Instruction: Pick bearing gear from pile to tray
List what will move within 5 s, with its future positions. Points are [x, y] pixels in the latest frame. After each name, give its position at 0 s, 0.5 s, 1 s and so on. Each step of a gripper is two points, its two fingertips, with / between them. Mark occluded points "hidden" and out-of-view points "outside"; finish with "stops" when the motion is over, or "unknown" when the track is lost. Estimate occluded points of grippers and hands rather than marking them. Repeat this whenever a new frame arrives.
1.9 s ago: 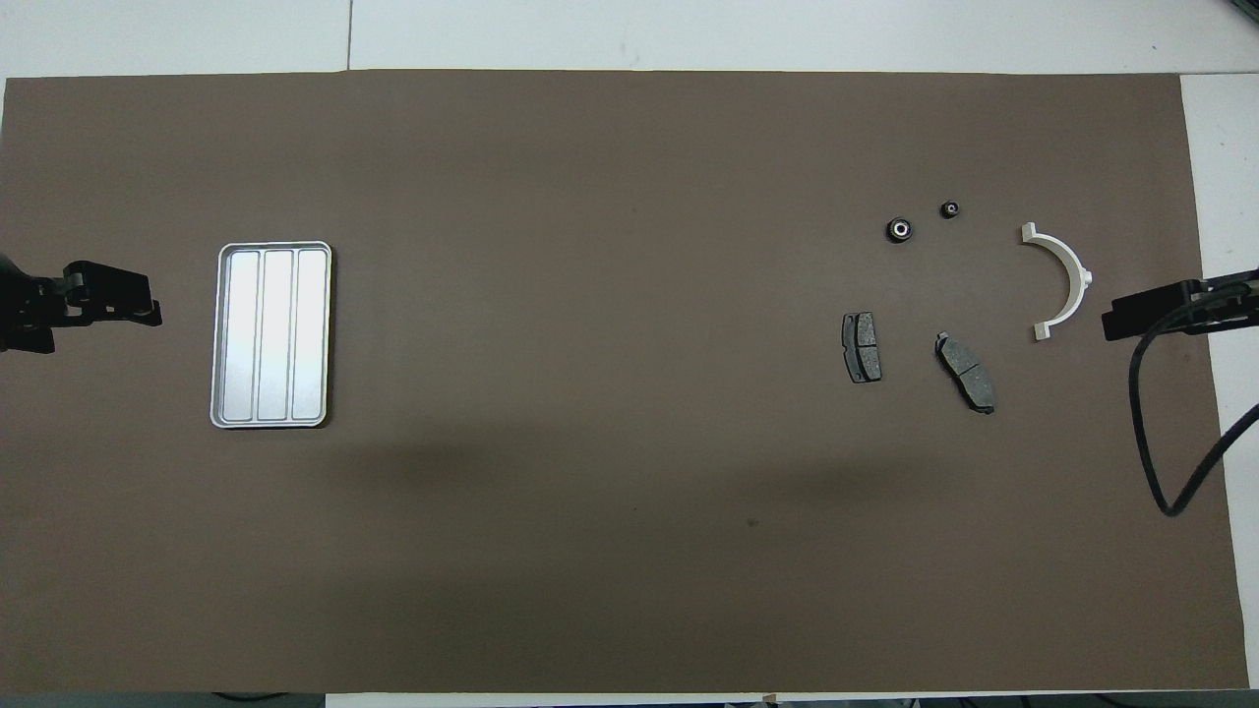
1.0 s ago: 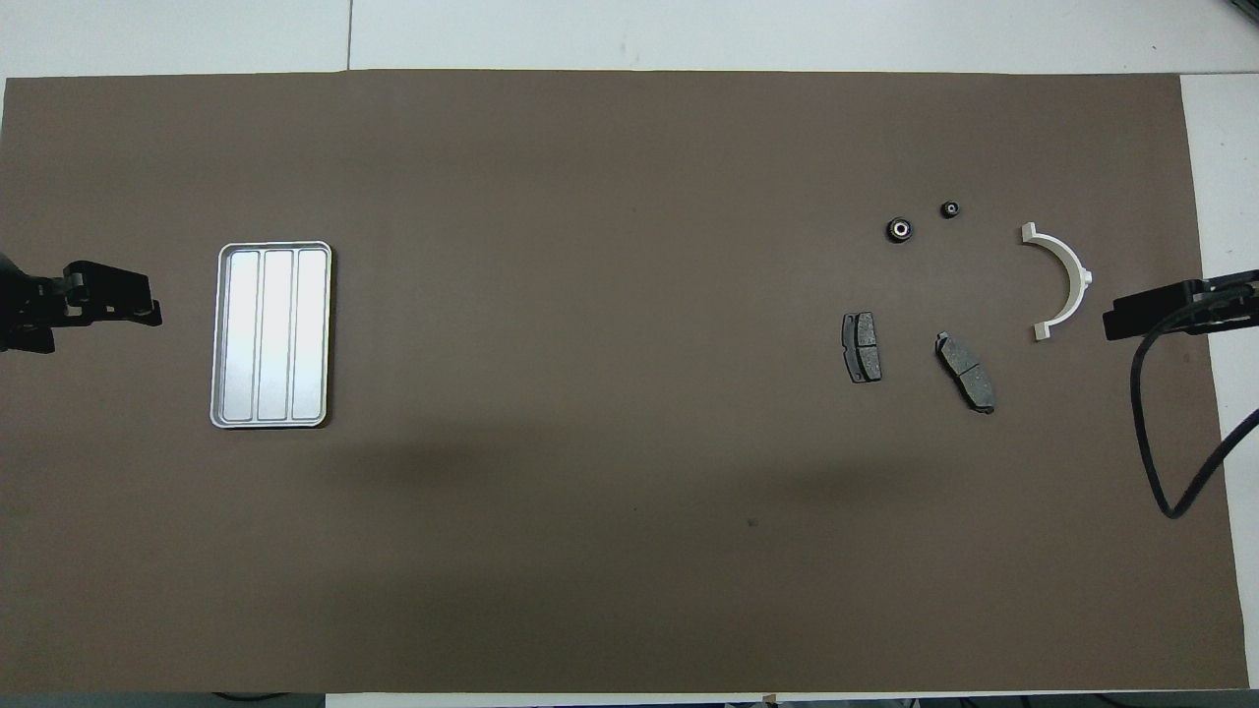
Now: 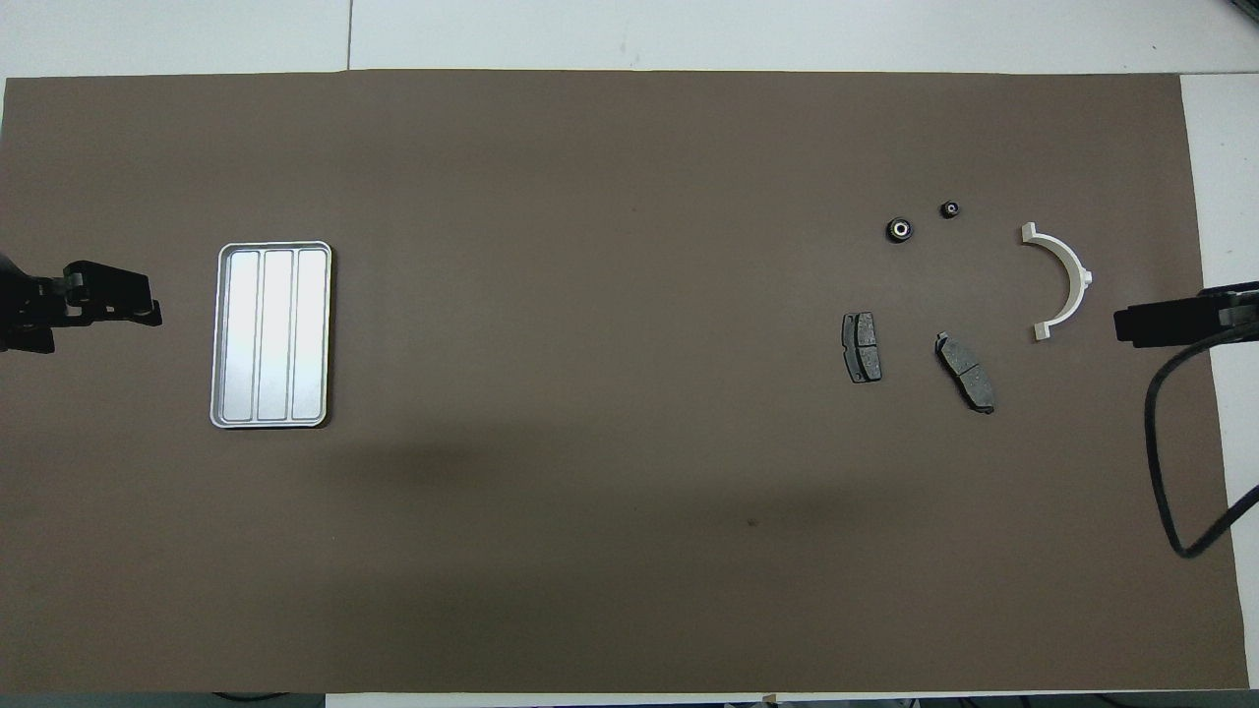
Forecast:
robot's right gripper: [1245, 308]/[1126, 325] [1211, 303]/[1099, 325] [1172, 298]/[1072, 322] [1074, 290]/[985, 306] [1007, 261]/[931, 271] [960, 242]/[892, 245] [936, 231]/[868, 228] [933, 222]/[865, 220] stops

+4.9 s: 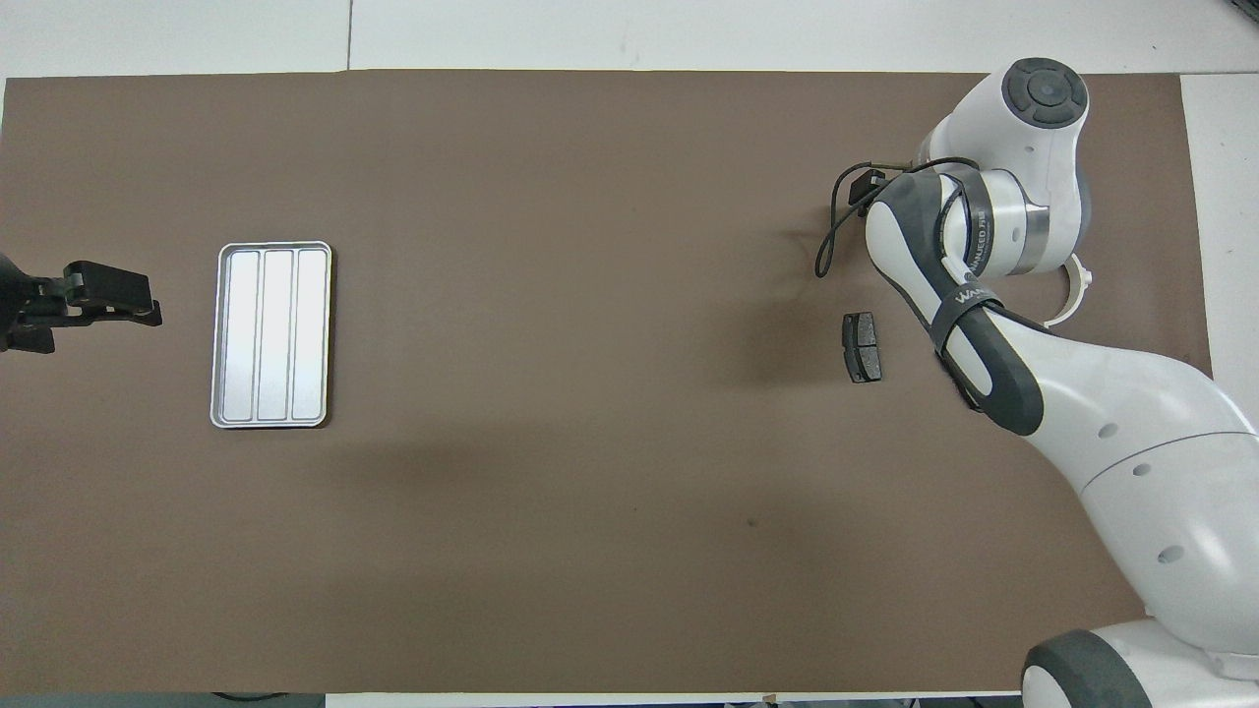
robot's right gripper: [929, 221]/[864, 210] [927, 237]/[867, 228] [915, 235]/[874, 229] [910, 233]/[886, 229] [923, 220]/[895, 217] [799, 281]/[767, 268] [617, 362]/[591, 343] [573, 380]/[552, 363] [568, 370]/[549, 354] [579, 379]/[550, 354] [698, 298]/[630, 258]

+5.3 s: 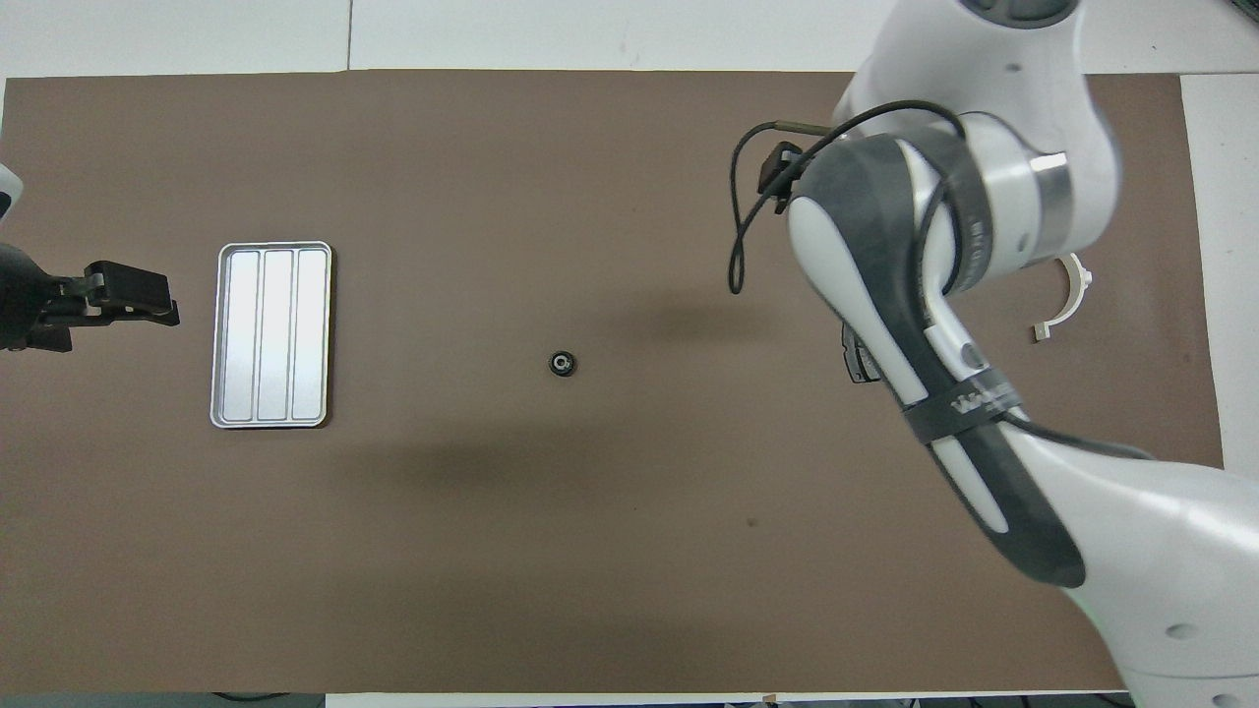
larger black bearing gear: [563, 364] [563, 364] [563, 364] [563, 364] hidden hidden hidden hidden hidden [362, 331] [286, 339]
robot's left gripper: [163, 312]/[61, 336] [361, 306]/[272, 335] [516, 312]/[446, 341] [575, 333]/[519, 358] [578, 342]/[528, 365] [579, 347]/[535, 367] [576, 346]/[538, 363] [570, 347]/[539, 362] [552, 348]/[530, 359] [367, 321]/[341, 330] [284, 331]/[257, 334]
robot's right gripper: [859, 227]/[776, 208] [1039, 171]/[959, 178] [1013, 188]/[942, 196] [998, 203]/[930, 211] [984, 213]/[923, 219] [982, 208]/[927, 213] [975, 202]/[927, 206] [967, 206]/[926, 209] [959, 208]/[943, 209] [967, 222]/[949, 224] [888, 259]/[866, 255]

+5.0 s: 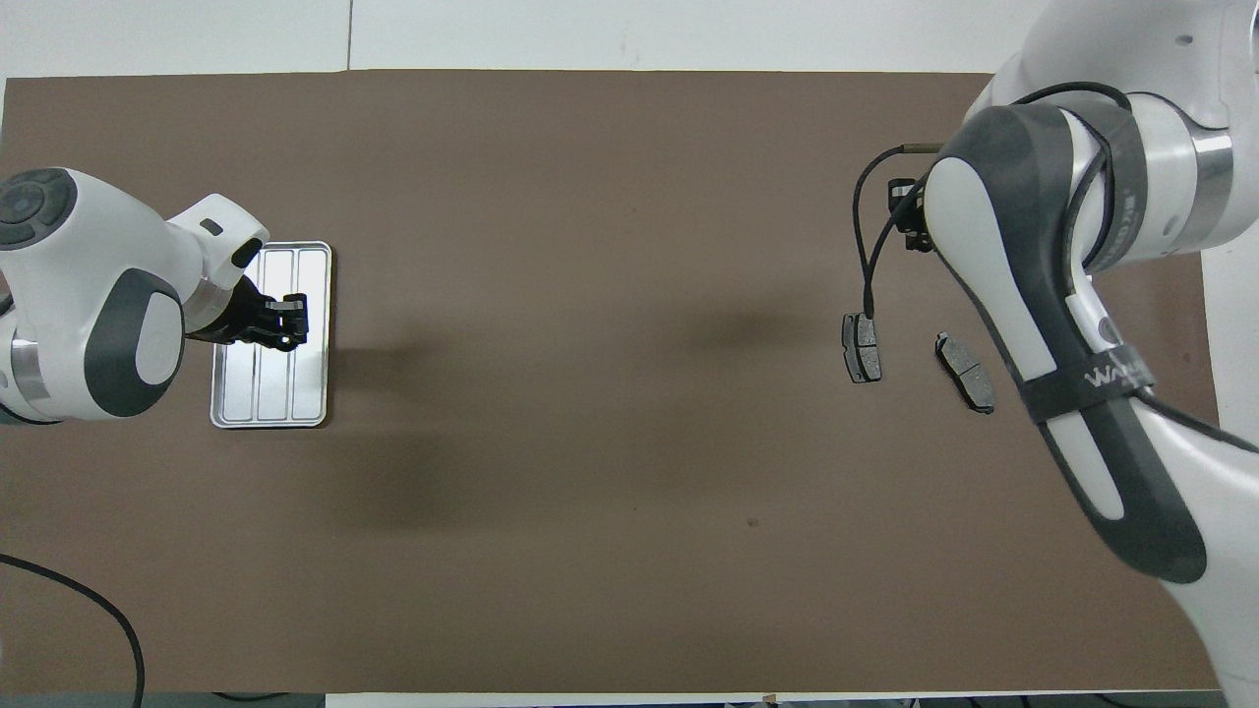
larger black bearing gear: [287, 338] [262, 359] [265, 367] [273, 374] [273, 374] [273, 374] hidden hidden [273, 374] stops
robot's left gripper: [285, 331]/[258, 334] [268, 351]/[242, 353] [273, 360]/[248, 363] [280, 365]/[254, 367] [285, 348]/[224, 355] [331, 298]/[262, 318] [497, 308]/[432, 340] [574, 329]/[525, 356] [564, 327]/[527, 348] [565, 331]/[531, 351] [562, 336]/[538, 350]
robot's right gripper: [896, 256]/[874, 253] [655, 342]/[636, 330] [576, 367]/[562, 355] [566, 356]/[553, 345] [568, 356]/[552, 342] [633, 342]/[579, 296] [794, 256]/[713, 222] [1013, 188]/[917, 187] [1114, 181]/[1015, 189] [1201, 208]/[1090, 220] [1238, 318]/[1123, 331]

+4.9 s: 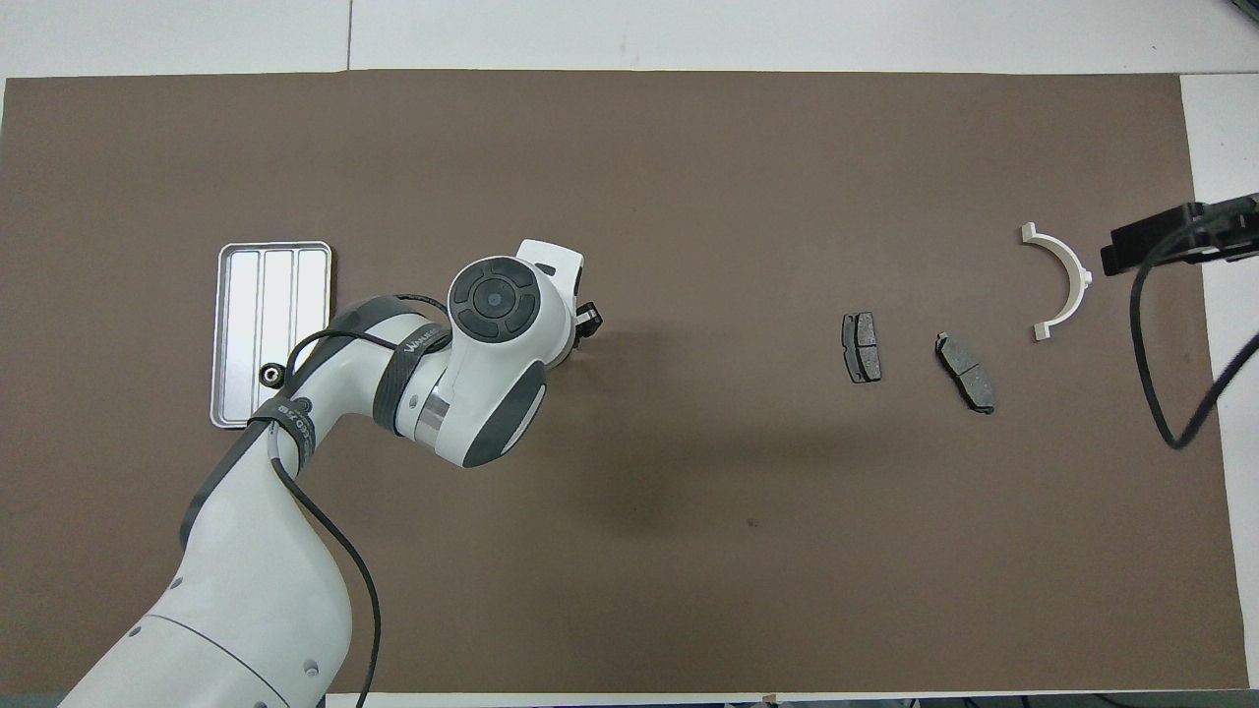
robot's left gripper: [564, 335]/[534, 351] [549, 342]/[535, 351] [336, 295]/[319, 301] [258, 297]/[241, 302] [260, 288]/[244, 293] [270, 290]/[254, 295] [277, 291]/[255, 298] [276, 284]/[207, 305] [199, 301]/[111, 327] [157, 312]/[56, 340] [152, 333]/[46, 360]
robot's right gripper: [1242, 309]/[1126, 323] [1208, 326]/[1099, 339] [1234, 310]/[1120, 323] [1239, 306]/[1124, 320] [1238, 306]/[1123, 321] [1237, 307]/[1123, 322] [1229, 312]/[1112, 318] [1224, 313]/[1108, 320] [1215, 319]/[1101, 326] stops

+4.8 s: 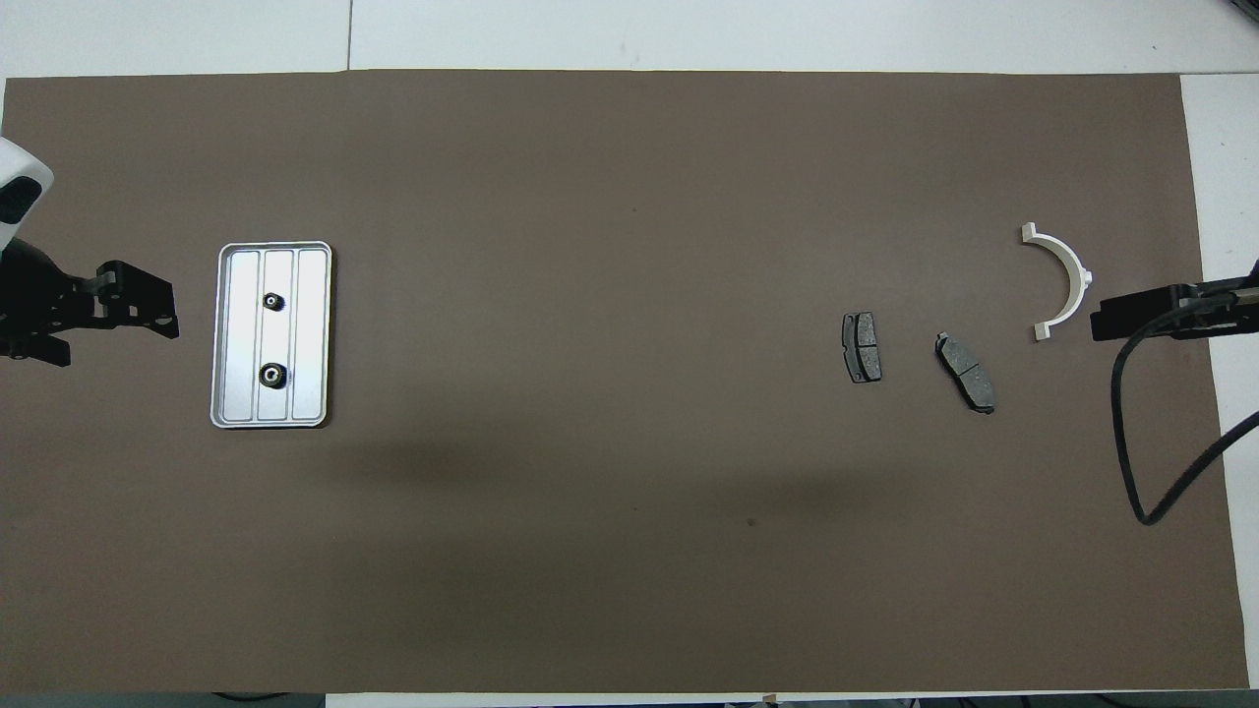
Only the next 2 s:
robot's left gripper: [162, 328]/[59, 354] [156, 315]/[52, 340] [160, 305]/[56, 326] stops

